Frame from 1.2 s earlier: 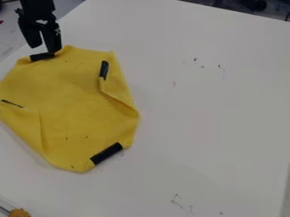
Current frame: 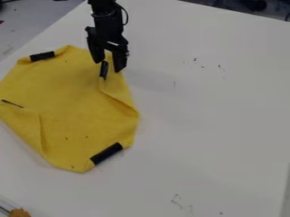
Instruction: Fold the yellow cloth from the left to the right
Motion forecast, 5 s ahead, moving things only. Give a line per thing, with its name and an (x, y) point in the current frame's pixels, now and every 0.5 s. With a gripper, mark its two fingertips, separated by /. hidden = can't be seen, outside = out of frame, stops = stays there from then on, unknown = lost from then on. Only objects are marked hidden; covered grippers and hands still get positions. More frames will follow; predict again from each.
yellow cloth with black tape: (69, 106) (69, 107) (68, 108) (68, 108) (68, 108) (68, 108) (68, 108) (67, 109) (65, 109) (58, 110) (54, 114)
black robot gripper: (99, 62)/(119, 71) (100, 64)/(114, 70) (102, 65)/(109, 67) (99, 60)/(103, 61) (95, 57)/(108, 62) (94, 57)/(113, 67) (95, 68)/(111, 76) (99, 72)/(104, 74) (95, 61)/(100, 62) (64, 55)/(69, 57) (28, 77)/(33, 79)

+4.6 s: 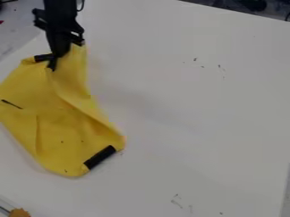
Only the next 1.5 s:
yellow cloth with black tape: (56, 111) (53, 115) stops
black robot gripper: (56, 56)/(61, 57) (21, 83)/(26, 84) (13, 92)/(18, 94) (4, 91)/(24, 95)

